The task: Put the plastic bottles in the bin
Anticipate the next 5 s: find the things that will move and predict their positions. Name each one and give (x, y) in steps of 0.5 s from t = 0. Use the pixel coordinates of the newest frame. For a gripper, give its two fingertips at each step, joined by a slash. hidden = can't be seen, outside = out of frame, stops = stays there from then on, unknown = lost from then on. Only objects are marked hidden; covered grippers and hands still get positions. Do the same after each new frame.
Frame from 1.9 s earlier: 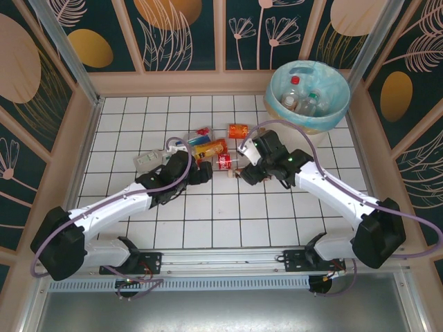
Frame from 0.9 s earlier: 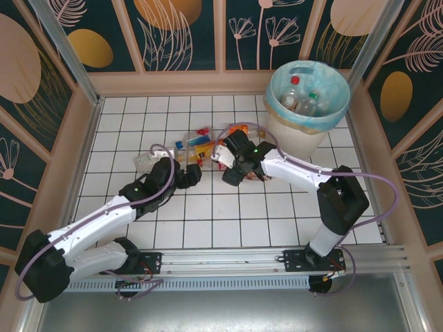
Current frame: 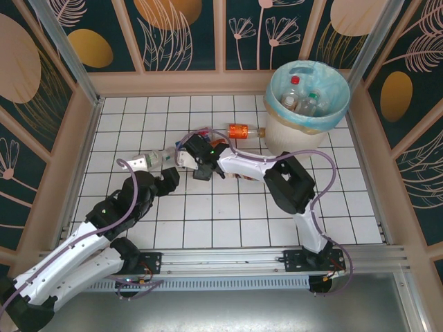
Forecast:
red-label cola bottle: hidden hidden hidden hidden hidden hidden (288, 74) (332, 71) (319, 89) (319, 93) (318, 97)
brown coffee bottle: (244, 174) (242, 174) (227, 204) (212, 228) (200, 229) (203, 229) (212, 228) (218, 225) (216, 226) (208, 228) (199, 229)
robot's left gripper: (150, 175)/(172, 169) (150, 175)/(173, 170) (148, 168)/(170, 162) (180, 219)/(197, 211) (185, 229)/(201, 219) (192, 222)/(208, 212) (193, 214)/(209, 203) (191, 207)/(207, 196) stops
robot's right gripper: (200, 172)/(203, 157) (202, 173)/(203, 164) (199, 160)/(200, 153) (210, 140)/(213, 132) (224, 144)/(228, 136) (232, 113)/(239, 106) (283, 46)/(294, 40) (327, 48)/(337, 47) (317, 66)/(326, 65) (317, 73)/(325, 72) (316, 80)/(325, 79)

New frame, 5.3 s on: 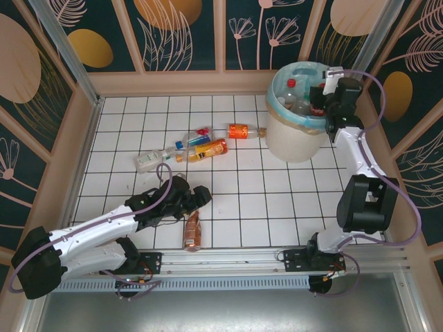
brown coffee bottle: (192, 230) (195, 229) (197, 229) (198, 229) (193, 230) (199, 229) (205, 219) (222, 187) (263, 139) (303, 92) (304, 94)
robot's left gripper: (192, 205)/(209, 196) (188, 205)/(205, 195) (175, 208)/(195, 201) (170, 214)/(191, 208) (159, 210)/(179, 202) (155, 212)/(175, 204) (154, 211)/(174, 203) (159, 175)/(180, 169) (211, 114)/(233, 116) (241, 119)/(261, 123) (237, 124)/(257, 128)
robot's right gripper: (315, 88)/(326, 87) (306, 76)/(329, 75) (266, 97)/(282, 94) (212, 182)/(224, 179) (194, 206)/(207, 203) (188, 212)/(200, 209) (190, 211)/(197, 208) (207, 139)/(214, 137) (305, 51)/(315, 51) (305, 72)/(314, 71) (299, 78)/(308, 76)

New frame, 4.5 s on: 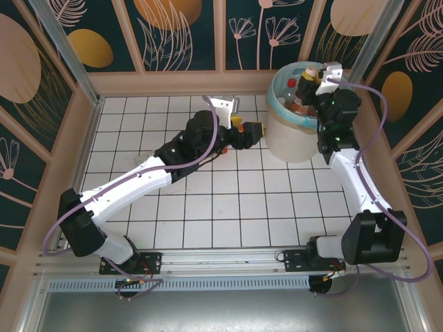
red-label cola bottle: (318, 106) hidden hidden hidden hidden hidden (318, 116) stops
yellow-label juice bottle: (204, 151) (204, 151) (204, 151) (204, 151) hidden (204, 151) (204, 151) (203, 150) (200, 147) (197, 144) (196, 144)
robot's left gripper: (241, 119)/(261, 123) (237, 124)/(257, 128) (237, 124)/(257, 127) (236, 124)/(257, 127) (228, 125)/(250, 128) (212, 132)/(235, 132) (180, 163)/(202, 160) (158, 177)/(179, 170) (148, 181)/(168, 172) (147, 182)/(167, 173) (154, 180)/(174, 171)
robot's right gripper: (305, 73)/(314, 72) (299, 78)/(308, 76) (302, 82)/(313, 81) (306, 73)/(320, 73) (297, 74)/(311, 73) (280, 70)/(294, 67) (220, 119)/(233, 107) (197, 165)/(203, 149) (191, 164)/(194, 147) (188, 157)/(191, 140) (188, 151)/(192, 136)

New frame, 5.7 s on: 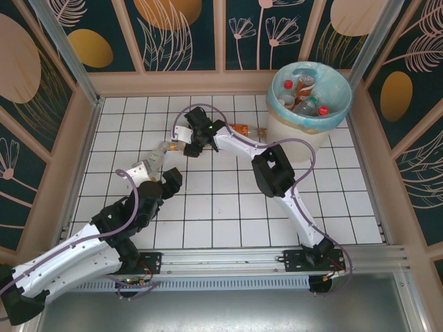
yellow-label juice bottle: (195, 144) (198, 155) (219, 135) (299, 70) (325, 75) (318, 84) (313, 93) (317, 99) stops
robot's left gripper: (155, 178)/(175, 169) (155, 178)/(174, 169) (152, 170)/(172, 161) (194, 132)/(215, 129) (232, 125)/(254, 126) (231, 130)/(253, 131) (231, 131)/(253, 133) (224, 133)/(247, 135) (220, 138)/(243, 140) (218, 142)/(240, 144) (217, 141)/(239, 144)
robot's right gripper: (187, 151)/(190, 136) (193, 163)/(195, 150) (198, 154)/(202, 145) (291, 66)/(304, 60) (318, 69)/(329, 70) (307, 74)/(321, 75) (310, 75)/(328, 77) (318, 68)/(333, 69) (319, 71)/(328, 71) (316, 73)/(324, 73) (334, 72)/(353, 77)

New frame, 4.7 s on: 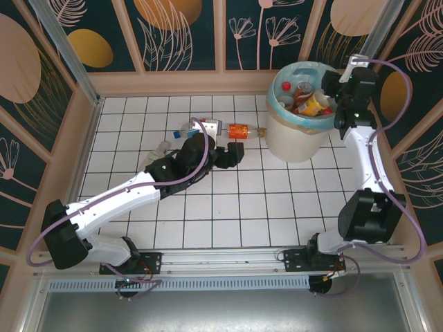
orange-label bottle: (244, 131) (244, 131) (244, 131) (244, 131) (244, 131) (247, 144) (249, 157) (253, 170) (263, 181) (273, 193) (284, 169)
robot's left gripper: (217, 142)/(240, 144) (215, 140)/(238, 142) (209, 138)/(233, 140) (180, 155)/(204, 154) (171, 165)/(195, 162) (177, 166)/(201, 164) (178, 165)/(203, 163) (181, 164)/(205, 162) (186, 165)/(209, 164) stops
robot's right gripper: (329, 74)/(341, 76) (332, 69)/(352, 74) (317, 75)/(332, 78) (231, 91)/(251, 83) (216, 125)/(232, 118) (228, 127)/(245, 123) (228, 149)/(245, 143) (239, 158)/(260, 154) (253, 177)/(276, 180) (265, 194)/(287, 200) (270, 194)/(283, 199)

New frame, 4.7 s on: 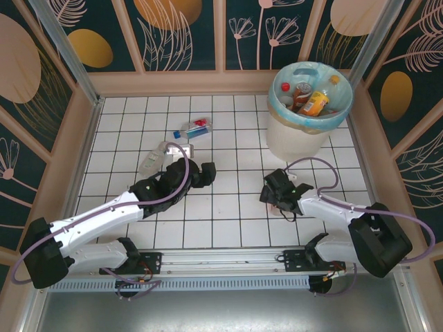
orange-label bottle: (277, 198) (289, 150) (301, 103) (308, 74) hidden hidden hidden hidden (298, 98) stops
clear white-label bottle: (154, 160) hidden hidden hidden hidden hidden hidden hidden (154, 161) (156, 146) (159, 124)
robot's left gripper: (187, 166)/(210, 165) (186, 166)/(209, 164) (188, 138)/(212, 137) (218, 126)/(241, 127) (214, 131)/(236, 132) (196, 131)/(221, 130) (147, 135)/(172, 130) (139, 155)/(162, 150) (144, 166)/(162, 164) (146, 164)/(159, 163) (171, 133)/(180, 138)
robot's right gripper: (267, 195)/(287, 201) (266, 192)/(279, 196) (247, 119)/(261, 119) (307, 78)/(320, 85) (307, 68)/(322, 78) (300, 68)/(314, 75) (233, 115)/(249, 113) (227, 135)/(242, 132) (228, 138)/(244, 135) (229, 138)/(244, 135) (220, 136)/(232, 129)

